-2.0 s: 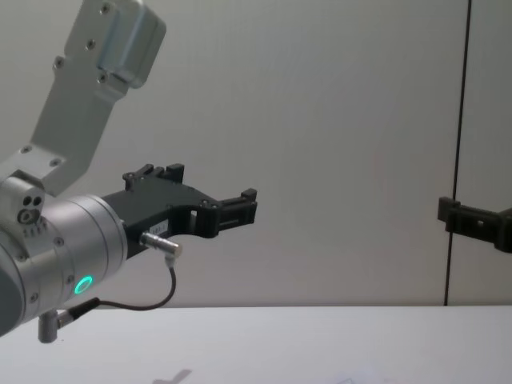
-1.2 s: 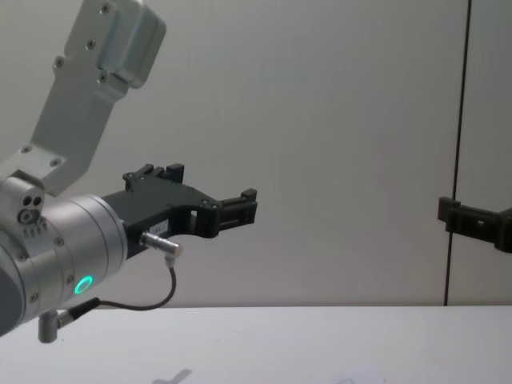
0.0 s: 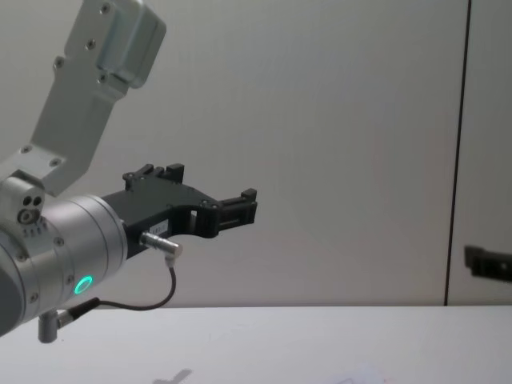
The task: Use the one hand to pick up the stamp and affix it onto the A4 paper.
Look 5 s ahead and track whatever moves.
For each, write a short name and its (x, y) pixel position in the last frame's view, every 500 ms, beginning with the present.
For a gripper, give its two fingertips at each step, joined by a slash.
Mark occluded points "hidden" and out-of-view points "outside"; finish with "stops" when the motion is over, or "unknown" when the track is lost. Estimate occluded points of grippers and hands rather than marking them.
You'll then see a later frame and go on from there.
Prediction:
wooden stamp: hidden hidden hidden hidden hidden hidden hidden hidden (510, 292) (481, 306) (422, 336)
robot's right gripper: (470, 245)/outside (499, 307)/outside (510, 353)/outside outside outside outside outside outside outside (467, 283)/(481, 278) (398, 326)/(410, 319)

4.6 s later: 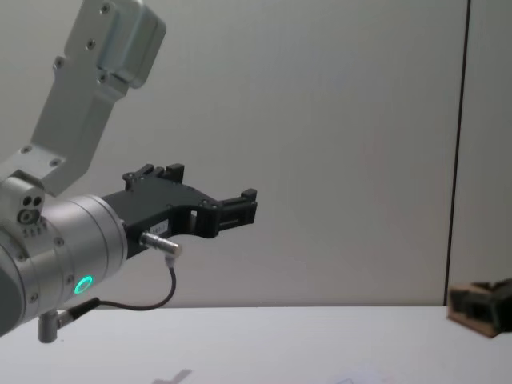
wooden stamp: (474, 310) (409, 343) (344, 376) hidden hidden hidden hidden (317, 354) (342, 291) (410, 288) (483, 319)
robot's right gripper: (456, 289)/(470, 284) (383, 337)/(395, 329) (327, 382)/(338, 372) outside outside outside outside (297, 332)/(308, 324) (314, 255)/(326, 248) (394, 269)/(406, 262) (482, 307)/(495, 300)

